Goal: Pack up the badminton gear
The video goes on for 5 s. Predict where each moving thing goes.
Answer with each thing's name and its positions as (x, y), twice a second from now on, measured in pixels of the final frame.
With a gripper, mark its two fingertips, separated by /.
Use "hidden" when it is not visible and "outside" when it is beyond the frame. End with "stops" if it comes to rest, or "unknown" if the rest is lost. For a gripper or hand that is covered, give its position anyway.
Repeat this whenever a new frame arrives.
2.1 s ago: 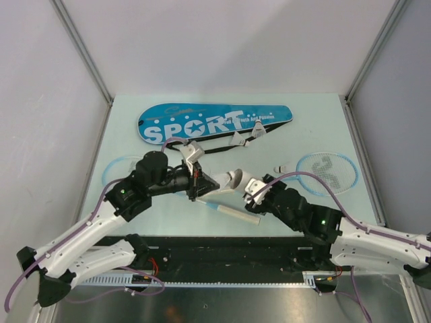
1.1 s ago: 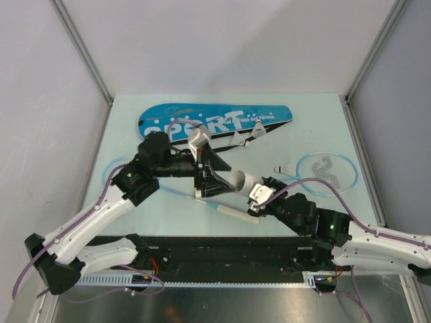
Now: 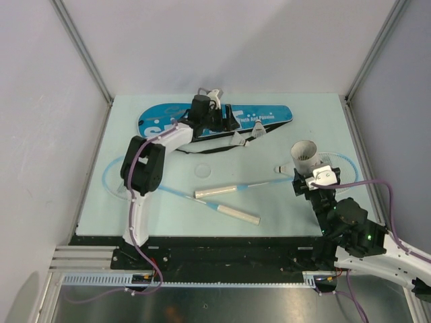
white shuttlecock tube: (312, 183) (311, 184) (296, 187) (280, 194) (280, 195) (283, 194) (298, 188) (308, 186) stops
white shuttlecock: (238, 140) (238, 142) (229, 138) (227, 155) (239, 179) (250, 176) (277, 160) (297, 155) (310, 152) (308, 153) (306, 153)
robot's left gripper: (227, 126)/(240, 126) (239, 138)/(241, 137) (229, 123)/(229, 123) (220, 161)/(220, 161) (239, 186)/(239, 186) (247, 178)/(252, 195) (227, 139)/(240, 146) (249, 135)/(260, 145) (256, 120)/(263, 129) (253, 123)/(262, 138) (253, 117)/(261, 128)
robot's right gripper: (295, 168)/(317, 161) (292, 169)/(314, 161) (276, 174)/(294, 163) (256, 190)/(267, 174) (254, 193)/(265, 176) (255, 194)/(267, 177) (285, 175)/(304, 166) (301, 169)/(323, 163) (299, 170)/(321, 164) (297, 171)/(318, 165) (295, 172)/(316, 165)

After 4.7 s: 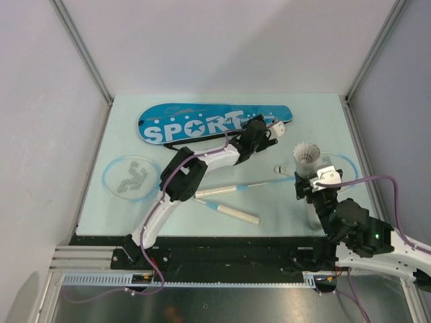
white shuttlecock tube: (312, 186) (311, 186) (308, 186) (295, 191) (283, 195) (282, 197) (284, 197) (286, 197) (287, 196) (302, 188) (311, 185)
white shuttlecock: (306, 153) (306, 153) (300, 153) (273, 165) (248, 182) hidden hidden hidden hidden hidden hidden
white shuttlecock: hidden hidden hidden hidden (223, 177) (232, 183) (244, 187) (250, 188) (255, 183) (291, 164) (312, 157)
robot's left gripper: (251, 123)/(261, 138) (254, 120)/(260, 129) (251, 127)/(251, 127) (228, 120)/(228, 120) (219, 174)/(219, 174) (230, 182)/(230, 182) (235, 174)/(241, 182) (251, 179)/(259, 190) (223, 158)/(236, 175) (220, 151)/(239, 158) (272, 142)/(292, 143)
robot's right gripper: (296, 172)/(317, 165) (295, 172)/(316, 165) (292, 172)/(313, 164) (274, 178)/(291, 166) (257, 194)/(268, 176) (255, 199)/(264, 181) (256, 198)/(266, 180) (255, 198)/(265, 180) (257, 198)/(268, 180) (282, 176)/(302, 166) (297, 171)/(320, 165)

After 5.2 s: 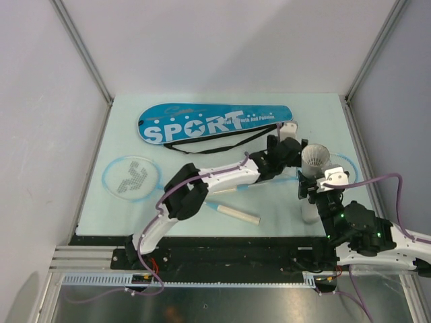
white shuttlecock tube: (312, 185) (307, 186) (302, 187) (294, 189) (276, 196) (274, 197) (274, 197) (273, 197) (272, 198) (274, 197) (278, 196)
white shuttlecock: (315, 156) (304, 158) (293, 161) (277, 164) (245, 177) hidden hidden hidden hidden hidden hidden
white shuttlecock: hidden hidden hidden (217, 138) (215, 161) (229, 176) hidden hidden hidden (248, 173) (257, 170)
robot's left gripper: (281, 152)/(303, 155) (279, 162)/(293, 166) (269, 162)/(269, 162) (215, 134)/(215, 134) (215, 156)/(216, 156) (230, 171)/(230, 171) (231, 164)/(238, 173) (237, 168)/(246, 178) (234, 167)/(248, 181) (181, 143)/(200, 148) (194, 167)/(205, 170)
robot's right gripper: (299, 170)/(322, 165) (300, 170)/(322, 165) (295, 172)/(317, 165) (271, 180)/(290, 168) (245, 191)/(258, 175) (242, 191)/(255, 175) (244, 190)/(258, 174) (243, 191)/(256, 174) (243, 192)/(255, 175) (248, 189)/(263, 174) (255, 186)/(272, 173)

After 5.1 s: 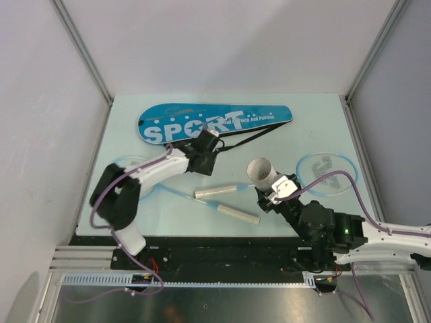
white shuttlecock tube: (278, 196) (279, 195) (279, 195) (279, 195) (279, 196) (274, 198) (269, 202) stops
clear round tube lid: (203, 170) (203, 170) (203, 170) (203, 170) (203, 169) (208, 176) (214, 186) (220, 193) (220, 192) (222, 191) (224, 191)
robot's left gripper: (197, 168)/(207, 171) (212, 167)/(219, 170) (207, 164)/(217, 168) (195, 161)/(207, 163) (201, 163)/(204, 164) (204, 162)/(204, 162) (202, 166)/(202, 166) (218, 193)/(218, 193) (223, 200)/(223, 200) (224, 199)/(224, 199) (227, 201)/(227, 201)
robot's right gripper: (256, 186)/(273, 173) (261, 186)/(278, 173) (258, 187)/(275, 174) (258, 188)/(275, 174) (258, 188)/(275, 175) (253, 189)/(269, 175) (241, 197)/(251, 180) (236, 206)/(243, 187) stops

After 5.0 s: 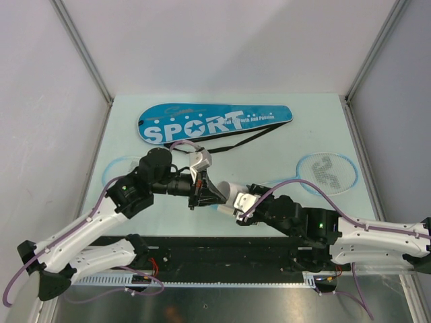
white shuttlecock tube: (266, 204) (270, 204) (275, 211) (278, 214) (279, 213) (281, 186) (276, 170) (275, 171) (271, 170) (190, 131) (136, 117)
clear round tube lid: (224, 192) (228, 188) (232, 194) (235, 195) (238, 191) (261, 145) (280, 114) (286, 109) (282, 108) (172, 77) (104, 73)
robot's left gripper: (227, 201)/(227, 201) (234, 198)/(234, 198) (239, 205)/(239, 205) (244, 203)/(243, 209) (238, 184)/(233, 209) (196, 153)/(208, 175) (233, 171)/(247, 186) (268, 163)/(280, 179) (268, 165)/(277, 173) (185, 130)/(196, 127) (130, 119)/(141, 112)
robot's right gripper: (238, 205)/(246, 187) (237, 203)/(246, 185) (237, 209)/(245, 189) (236, 210)/(245, 190) (241, 206)/(251, 187) (256, 170)/(274, 159) (267, 135)/(284, 133) (267, 139)/(282, 137) (266, 141)/(287, 137) (283, 145)/(307, 141) (273, 158)/(296, 151)

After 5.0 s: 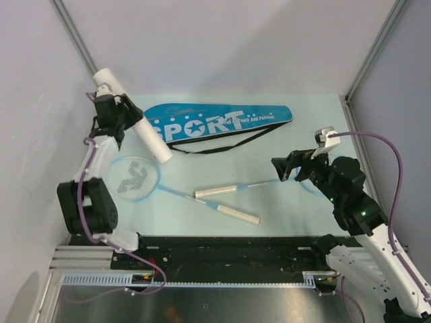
white shuttlecock tube: (133, 116) (133, 134) (132, 139) stops
clear round tube lid: (101, 73) hidden hidden hidden hidden (92, 129) stops
blue racket bag: (212, 122) (212, 122) (212, 122) (212, 122) (212, 122) (212, 122) (213, 122) (229, 116) (259, 112) (253, 121) (253, 123)
robot's left gripper: (129, 120)/(141, 112) (129, 141)/(135, 130) (126, 144)/(129, 132) (125, 151)/(131, 133) (120, 146)/(126, 126) (155, 148)/(169, 135) (156, 152)/(171, 143) (174, 156)/(189, 148) (213, 153)/(226, 146) (227, 143)/(239, 134) (226, 146)/(236, 134)
robot's right gripper: (273, 158)/(296, 152) (270, 161)/(292, 154) (270, 162)/(292, 155) (266, 163)/(288, 157) (243, 158)/(262, 160) (229, 129)/(236, 139) (229, 126)/(231, 131) (252, 113)/(252, 113) (269, 100)/(269, 100) (270, 110)/(270, 110) (267, 111)/(267, 111)

